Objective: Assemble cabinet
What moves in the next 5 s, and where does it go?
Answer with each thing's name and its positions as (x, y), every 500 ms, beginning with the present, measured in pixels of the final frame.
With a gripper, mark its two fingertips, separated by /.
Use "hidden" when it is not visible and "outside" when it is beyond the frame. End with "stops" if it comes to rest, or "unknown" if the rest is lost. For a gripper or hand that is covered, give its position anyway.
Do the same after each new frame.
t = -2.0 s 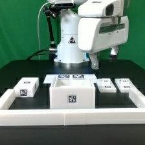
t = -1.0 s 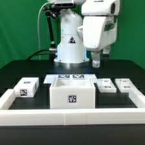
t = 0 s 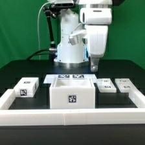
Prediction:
white cabinet body: (72, 93) (72, 93) (72, 93) (72, 93) (72, 93) (72, 93) (72, 93) (81, 94) (100, 97) (117, 99) (118, 99)
gripper: (93, 71)/(90, 64) (92, 72)/(89, 65) (83, 79)/(81, 72) (82, 85)/(80, 77) (81, 87)/(81, 80) (81, 84)/(81, 83) (81, 84)/(81, 83) (86, 85)/(86, 85) (104, 87)/(104, 87) (121, 90)/(121, 89) (121, 90)/(120, 89)

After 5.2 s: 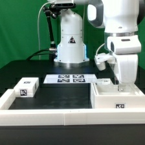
white cabinet door with handle: hidden hidden (126, 86) (126, 86) (126, 86) (126, 86) (126, 86) (126, 85) (126, 83) (126, 82) (123, 75)
gripper: (121, 91)/(120, 88) (123, 95)/(117, 85) (123, 91)/(118, 82) (126, 76)/(121, 69) (124, 77)/(121, 70) (127, 78)/(123, 71) (127, 83)/(123, 76) (125, 85)/(123, 81) (125, 83)/(125, 83) (125, 80)/(124, 79) (120, 73)/(120, 72)

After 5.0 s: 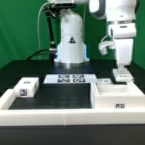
white cabinet door with handle: (123, 75) (118, 77) (118, 77) (118, 78) (119, 78) (119, 79) (120, 81) (122, 84) (123, 85) (125, 88) (126, 90)
gripper: (120, 73)/(120, 72) (116, 74)/(116, 74) (117, 74)/(116, 74) (116, 75)/(116, 74) (117, 75)/(117, 75) (116, 77)/(116, 77) (116, 77)/(116, 77) (120, 82)/(119, 82) (120, 82)/(119, 82) (121, 85)/(121, 84) (123, 88)/(123, 87)

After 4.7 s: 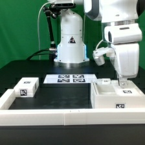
gripper: (123, 87)/(122, 86) (123, 88)/(122, 87) (124, 91)/(121, 85) (125, 93)/(120, 83) (123, 84)/(118, 76) (117, 71)/(112, 65) (116, 72)/(112, 65) (113, 71)/(109, 65) (109, 79)/(107, 72) (108, 85)/(106, 76) (108, 87)/(106, 79)

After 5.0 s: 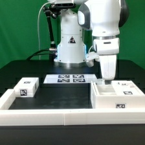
white cabinet door with handle: (106, 86) (106, 86) (106, 85) (104, 78) (101, 75) (102, 77) (102, 78) (102, 79) (101, 80) (101, 81) (104, 85)
gripper: (108, 87)/(106, 79) (107, 86)/(106, 81) (107, 84)/(107, 83) (105, 77)/(105, 76) (103, 71)/(102, 71) (103, 74)/(103, 73) (103, 76)/(103, 75) (103, 77)/(102, 76) (101, 78)/(101, 77) (101, 78)/(101, 78) (104, 82)/(103, 81)

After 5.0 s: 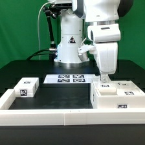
white cabinet door with handle: (104, 85) (104, 85) (107, 89) (106, 90) stops
gripper: (104, 82)/(103, 81) (103, 82)/(103, 81) (107, 86)/(106, 86) (107, 88)/(106, 87) (108, 92)/(105, 84) (109, 93)/(105, 83) (109, 93)/(105, 83) (105, 79)/(103, 71) (102, 78)/(103, 72) (99, 77)/(109, 72) (96, 78)/(115, 73)

